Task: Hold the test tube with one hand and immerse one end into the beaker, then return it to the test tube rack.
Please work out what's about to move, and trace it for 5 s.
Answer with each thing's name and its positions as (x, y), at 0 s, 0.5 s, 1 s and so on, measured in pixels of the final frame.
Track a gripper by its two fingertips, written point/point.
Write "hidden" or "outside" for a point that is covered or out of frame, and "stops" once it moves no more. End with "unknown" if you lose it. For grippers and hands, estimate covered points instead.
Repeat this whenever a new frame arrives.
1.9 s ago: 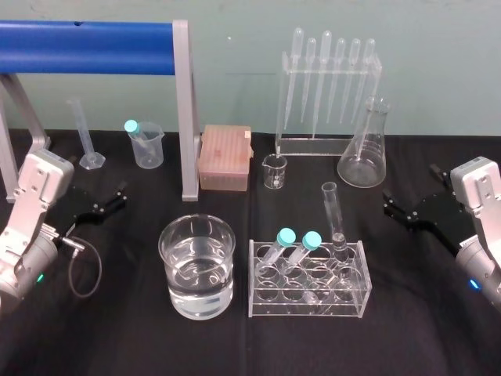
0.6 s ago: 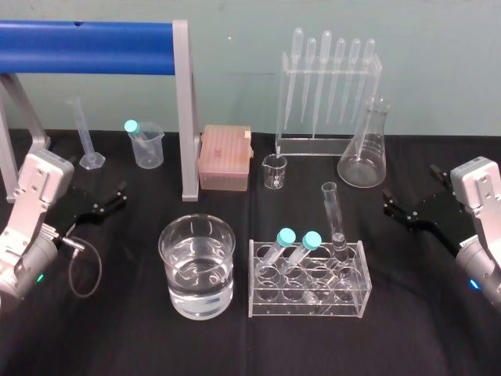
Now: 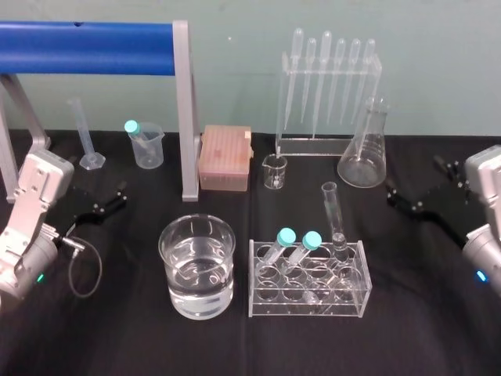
glass test tube: (337, 237) (337, 237) (339, 237) (341, 237) (341, 237) (341, 237) (340, 236) (339, 234) (336, 209) (331, 178) (327, 146)
robot's right gripper: (387, 181)/(431, 160) (368, 143)/(410, 114) (317, 192)/(348, 156) (305, 207)/(334, 174) (303, 208)/(333, 177) (304, 207)/(334, 176) (308, 201)/(328, 181) (317, 196)/(324, 188) (317, 195)/(324, 188) (333, 154)/(341, 147) (319, 101)/(326, 94)

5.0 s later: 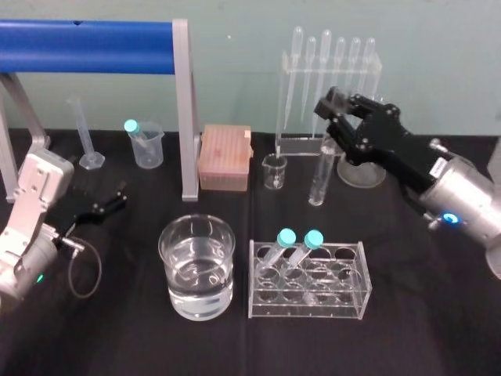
glass test tube: (327, 146) (314, 142) (303, 138) (304, 138) (294, 141) (247, 157) (207, 176) (194, 202) (192, 208) (191, 214) (190, 217)
robot's right gripper: (319, 101)/(326, 94) (291, 95)/(298, 88) (293, 94)/(299, 88) (293, 94)/(300, 87) (293, 94)/(300, 87) (231, 99)/(235, 89) (185, 137)/(187, 126) (166, 173)/(168, 162) (159, 188)/(161, 178) stops

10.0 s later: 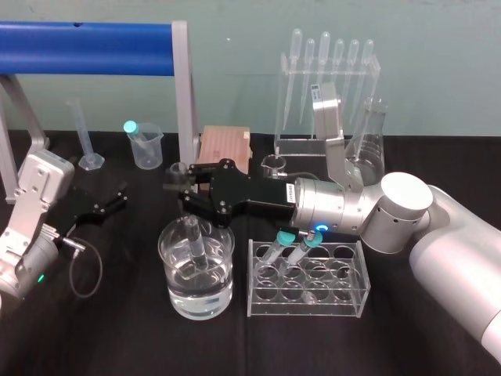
glass test tube: (190, 217) (190, 217) (190, 217) (190, 217) (192, 206) (195, 188) (197, 170) (267, 141) (344, 127) (369, 173) (361, 185)
robot's right gripper: (161, 188)/(164, 179) (161, 188)/(164, 179) (161, 188)/(164, 179) (161, 188)/(164, 179) (161, 188)/(164, 179) (162, 187)/(164, 177) (170, 145)/(173, 134) (248, 53)/(253, 42) (340, 81)/(347, 73) (357, 127)/(364, 120) (348, 140)/(355, 133)

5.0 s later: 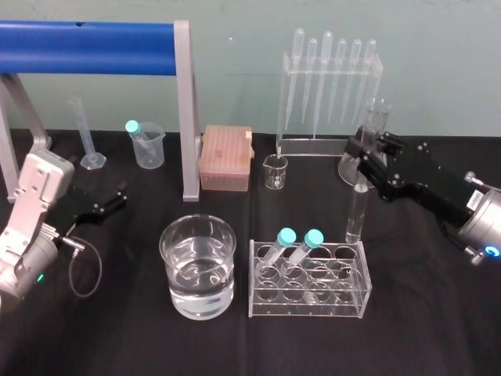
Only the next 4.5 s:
glass test tube: (361, 185) (355, 195) (349, 207) (347, 215) (348, 218) (348, 219) (345, 227) stops
robot's right gripper: (348, 140)/(355, 133) (341, 151)/(348, 144) (333, 161)/(339, 154) (331, 178)/(338, 172) (332, 182)/(339, 176) (332, 181)/(339, 174) (324, 186)/(343, 167) (321, 190)/(348, 164) (385, 87)/(429, 66) (394, 156)/(435, 147)

